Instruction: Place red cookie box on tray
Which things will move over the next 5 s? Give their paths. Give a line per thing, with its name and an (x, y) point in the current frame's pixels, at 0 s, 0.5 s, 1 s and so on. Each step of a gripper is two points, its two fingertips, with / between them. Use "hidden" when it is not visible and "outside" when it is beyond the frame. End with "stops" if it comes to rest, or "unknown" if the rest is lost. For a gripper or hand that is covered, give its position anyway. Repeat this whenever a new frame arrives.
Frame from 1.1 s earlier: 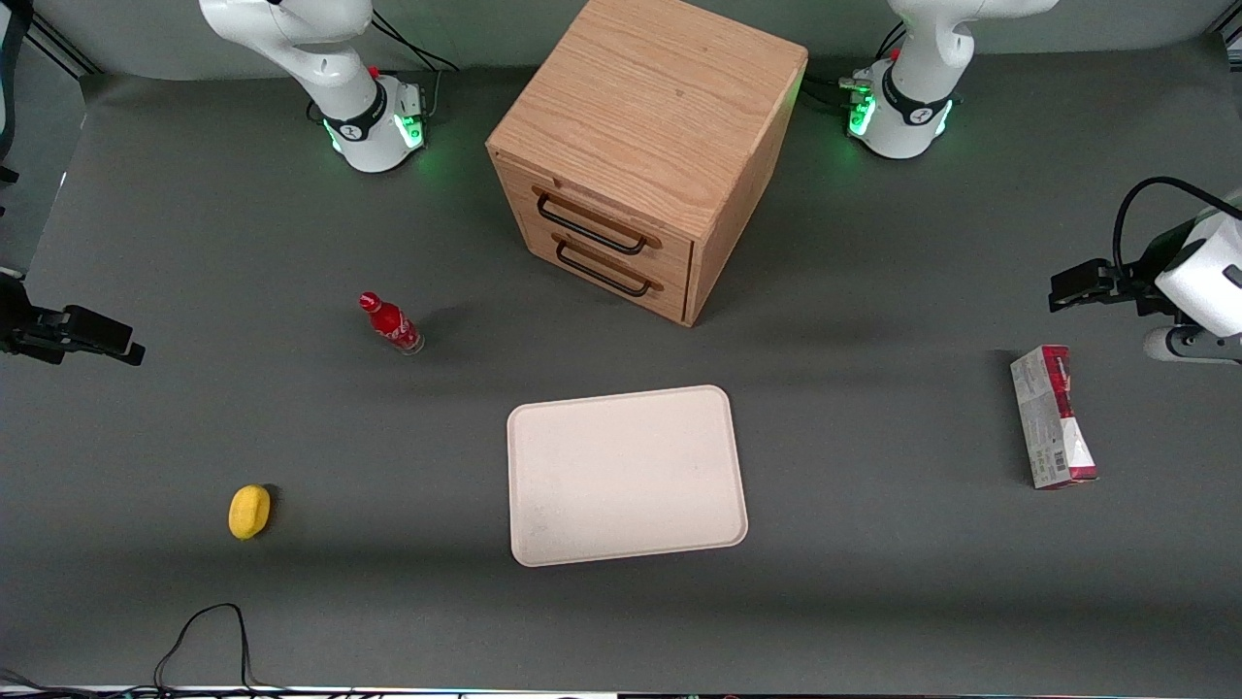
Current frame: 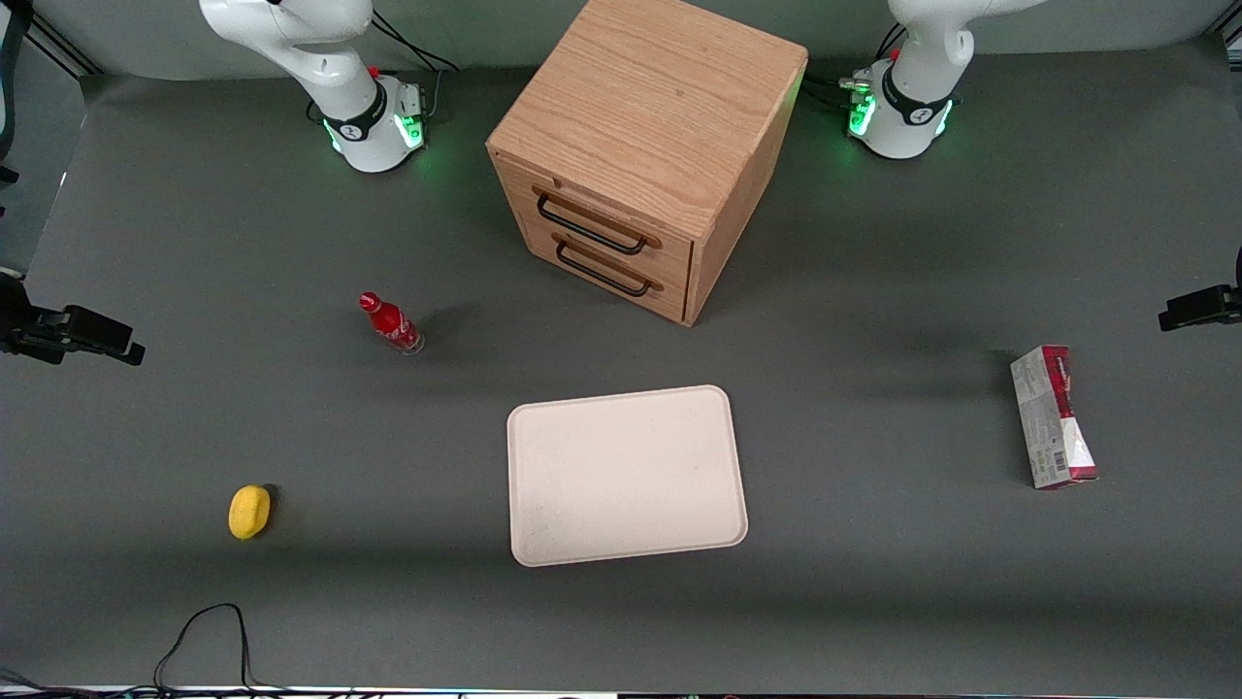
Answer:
red and white cookie box: (1052, 415) (1052, 415) (1052, 415) (1052, 415) (1051, 417) (1082, 398) (1138, 365) (1058, 356) (843, 381) (744, 416) (719, 449)
gripper: (1164, 324)/outside (1089, 376)/(1157, 375) (1029, 400)/(1088, 401) (1024, 399)/(1075, 401) (1048, 402)/(1054, 402) (1111, 388)/(1113, 388) (1230, 315)/(1233, 315) (1062, 334)/(1065, 334) (808, 357)/(811, 357) (741, 379)/(744, 378) (704, 434)/(706, 434)

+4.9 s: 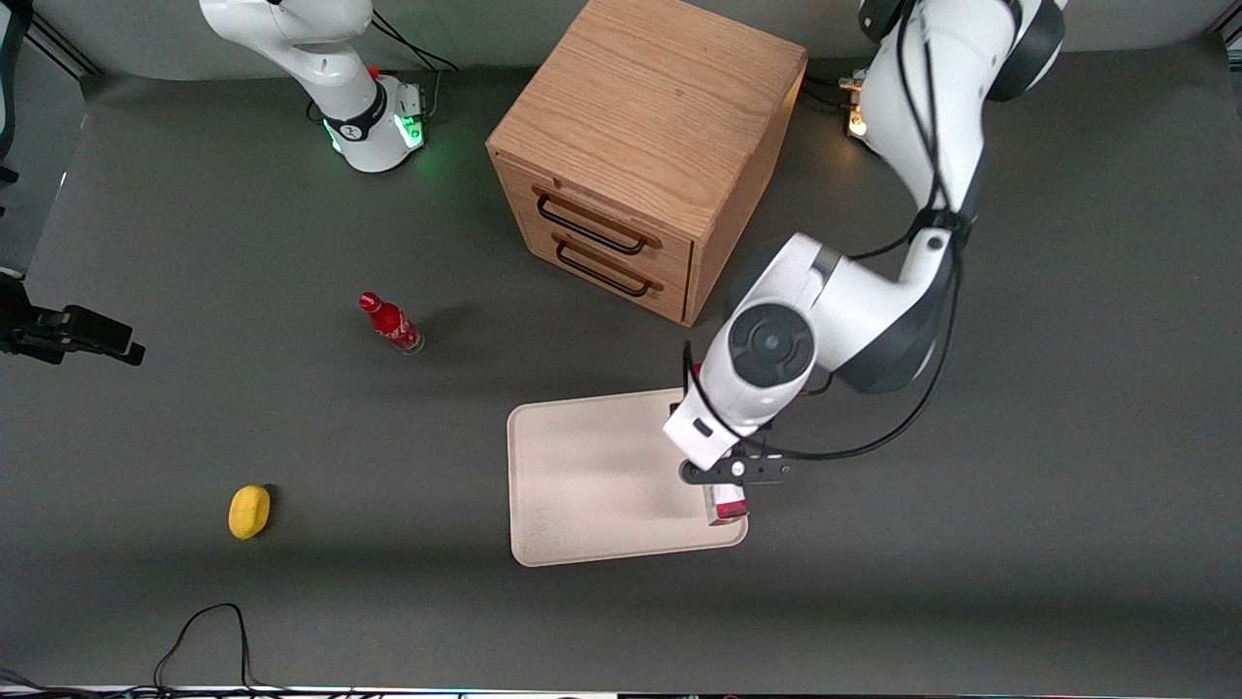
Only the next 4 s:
gripper: (710, 427)/(712, 427) (707, 437)/(709, 437) (705, 439)/(721, 439) (709, 401)/(774, 399) (827, 320)/(908, 314) (1003, 306)/(1088, 305) (1063, 318)/(1146, 315) (1049, 311)/(1129, 310) (1051, 307)/(1132, 306)

